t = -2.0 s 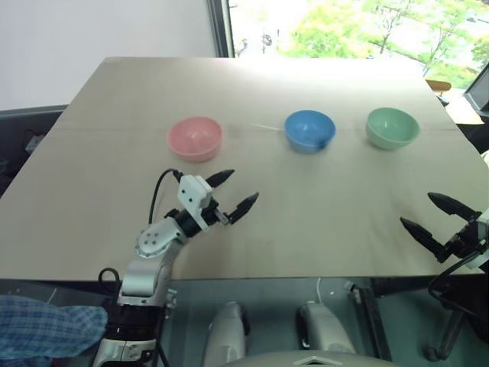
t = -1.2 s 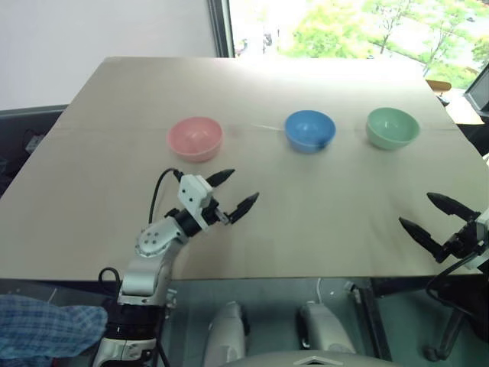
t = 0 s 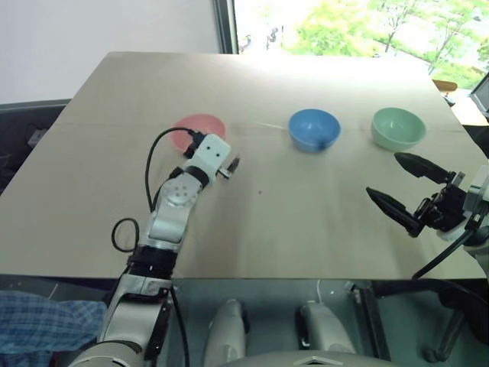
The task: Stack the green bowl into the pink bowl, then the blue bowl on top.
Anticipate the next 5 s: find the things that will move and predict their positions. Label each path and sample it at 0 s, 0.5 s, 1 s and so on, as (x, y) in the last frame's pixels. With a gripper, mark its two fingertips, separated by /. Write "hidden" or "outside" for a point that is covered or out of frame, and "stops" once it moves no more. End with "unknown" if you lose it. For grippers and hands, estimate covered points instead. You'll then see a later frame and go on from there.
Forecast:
pink bowl: (199, 136) (199, 136) (197, 135) (243, 136) (288, 136) (287, 164) (294, 183) (286, 183) (289, 183) (287, 181) (283, 181)
left gripper: (209, 144)/(239, 156) (200, 141)/(225, 161) (203, 145)/(214, 158) (249, 154)/(257, 163) (294, 163)/(301, 167) (288, 189)/(293, 194) (298, 182)/(293, 215) (277, 130)/(294, 164) (264, 122)/(283, 154) (247, 131)/(270, 162) (237, 125)/(263, 158)
right gripper: (393, 154)/(366, 188) (390, 157)/(364, 190) (390, 164)/(364, 198) (391, 166)/(365, 199) (392, 167)/(365, 200) (393, 168)/(365, 200) (393, 169)/(365, 201) (398, 175)/(373, 206) (413, 132)/(389, 164) (402, 136)/(383, 161) (402, 133)/(395, 145)

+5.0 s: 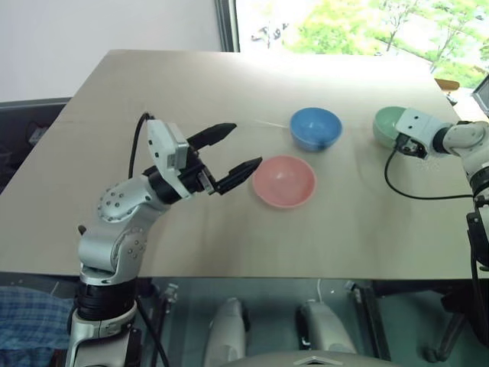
green bowl: (399, 128) (398, 120) (359, 125) (299, 152) (286, 175) (285, 177) (283, 177) (280, 177) stops
blue bowl: (316, 129) (315, 129) (309, 128) (295, 127) (294, 127) (294, 127) (293, 127) (291, 126) (289, 120) (284, 109) (278, 133)
left gripper: (237, 125)/(263, 158) (234, 128)/(259, 161) (231, 132)/(256, 164) (229, 136)/(253, 168) (229, 136)/(253, 168) (225, 132)/(250, 162) (213, 131)/(240, 158) (195, 135)/(226, 157) (192, 135)/(224, 157) (193, 133)/(225, 155) (210, 133)/(239, 158)
right gripper: (402, 133)/(395, 145) (396, 137)/(390, 143) (367, 146)/(363, 150) (318, 171)/(322, 178) (306, 165)/(314, 184) (301, 113)/(308, 151) (300, 111)/(305, 147) (294, 126)/(299, 153) (292, 130)/(296, 147) (293, 132)/(294, 138) (283, 141)/(294, 161)

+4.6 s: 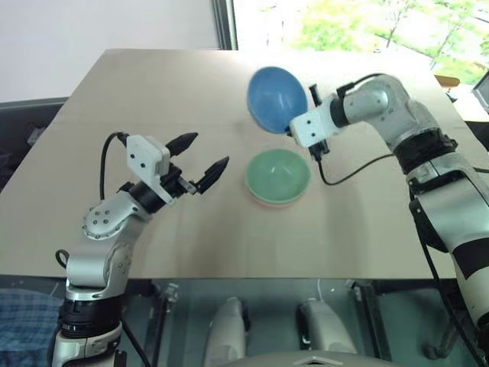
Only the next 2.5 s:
blue bowl: (277, 100) (278, 141) (280, 174) (285, 173) (280, 172) (281, 171)
left gripper: (198, 133)/(229, 156) (213, 133)/(241, 159) (227, 136)/(252, 164) (235, 149)/(258, 176) (230, 160)/(253, 185) (212, 164)/(238, 188)
right gripper: (287, 129)/(287, 135) (283, 144)/(296, 168) (293, 144)/(307, 184) (356, 114)/(333, 153) (396, 186)/(371, 214) (395, 197)/(372, 227)

